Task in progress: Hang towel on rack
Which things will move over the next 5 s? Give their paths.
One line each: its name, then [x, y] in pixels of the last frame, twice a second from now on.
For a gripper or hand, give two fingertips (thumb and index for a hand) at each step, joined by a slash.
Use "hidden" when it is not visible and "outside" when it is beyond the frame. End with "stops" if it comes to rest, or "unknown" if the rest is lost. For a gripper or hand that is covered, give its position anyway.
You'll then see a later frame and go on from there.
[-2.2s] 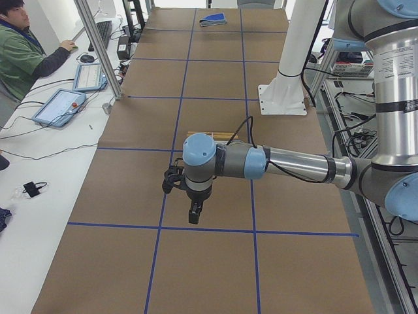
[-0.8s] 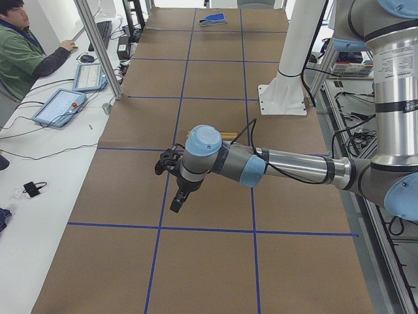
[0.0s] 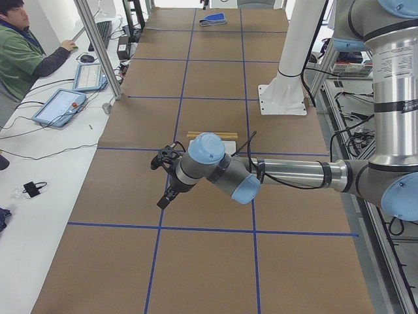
blue towel: [213, 20] [213, 20] [213, 20] [213, 20] [213, 20] [213, 20] [213, 20] [213, 20] [212, 20] [209, 20] [202, 19]
robot's right gripper: [206, 11]/[203, 5] [208, 13]/[206, 8] [210, 12]/[207, 9] [210, 12]/[207, 8] [212, 16]/[208, 11] [214, 18]/[210, 14] [214, 18]/[211, 14] [213, 18]/[212, 17] [213, 18]/[212, 17] [210, 17]/[210, 17] [201, 13]/[200, 13]

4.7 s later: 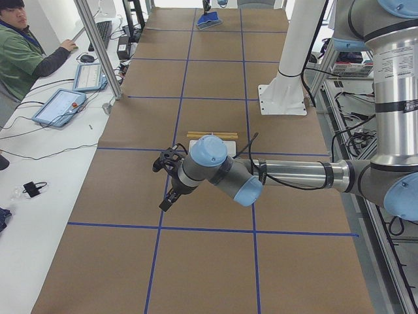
blue towel: [208, 20] [197, 18] [187, 16] [185, 29] [183, 42] [187, 53] [195, 64] [202, 74] [201, 80] [201, 84] [201, 84]
robot's left gripper: [164, 206]/[179, 188] [164, 206]/[179, 188] [162, 202]/[176, 183] [157, 175]/[167, 155] [160, 137]/[162, 117] [169, 103]/[165, 84] [178, 91]/[173, 74] [187, 86]/[181, 70] [195, 84]/[189, 69] [197, 84]/[192, 71] [197, 83]/[193, 74]
robot's right gripper: [207, 16]/[207, 16] [196, 9]/[196, 9] [189, 7]/[189, 7] [185, 17]/[185, 17] [183, 34]/[183, 34] [188, 45]/[188, 45] [194, 57]/[194, 57] [201, 65]/[201, 65] [202, 70]/[202, 70] stops

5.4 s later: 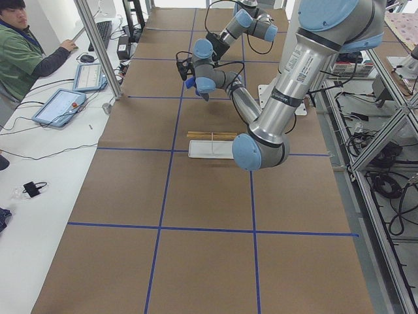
blue towel: [201, 84] [201, 87] [202, 90] [202, 93] [202, 107] [203, 119] [203, 128] [204, 137] stops
person's hand: [73, 41]/[77, 47] [70, 44]/[74, 50] [67, 47]/[71, 53] [53, 58]/[56, 62] [43, 65]/[44, 72] [39, 69]/[37, 77] stops
robot's left gripper: [198, 82]/[195, 75] [197, 78]/[196, 78] [197, 78]/[196, 78] [197, 82]/[197, 82] [198, 94]/[198, 94] [197, 111]/[197, 111] [197, 130]/[197, 130] [199, 142]/[199, 140] [194, 156]/[196, 145] [182, 183]/[188, 165] [174, 221]/[183, 201]
robot's right gripper: [202, 71]/[202, 70] [202, 71]/[202, 71] [207, 74]/[203, 69] [200, 68]/[193, 59] [186, 49]/[181, 42] [178, 39]/[173, 33] [176, 31]/[170, 25] [177, 25]/[170, 19] [179, 18]/[173, 13] [190, 16]/[186, 11] [199, 14]/[196, 8]

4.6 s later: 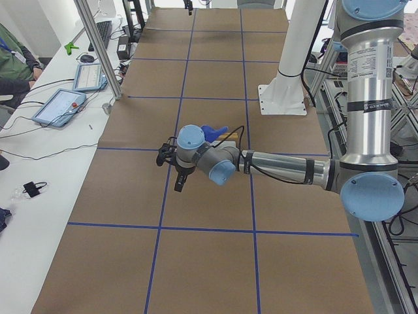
robot's left gripper: [180, 188]/[187, 169] [175, 227]/[184, 207] [192, 244]/[198, 221] [194, 234]/[198, 210] stops
robot's right gripper: [192, 16]/[188, 11] [199, 13]/[196, 7] [198, 9]/[196, 4] [198, 9]/[195, 3] [199, 8]/[196, 3] [200, 9]/[197, 3] [200, 9]/[197, 4] [200, 11]/[198, 5] stops

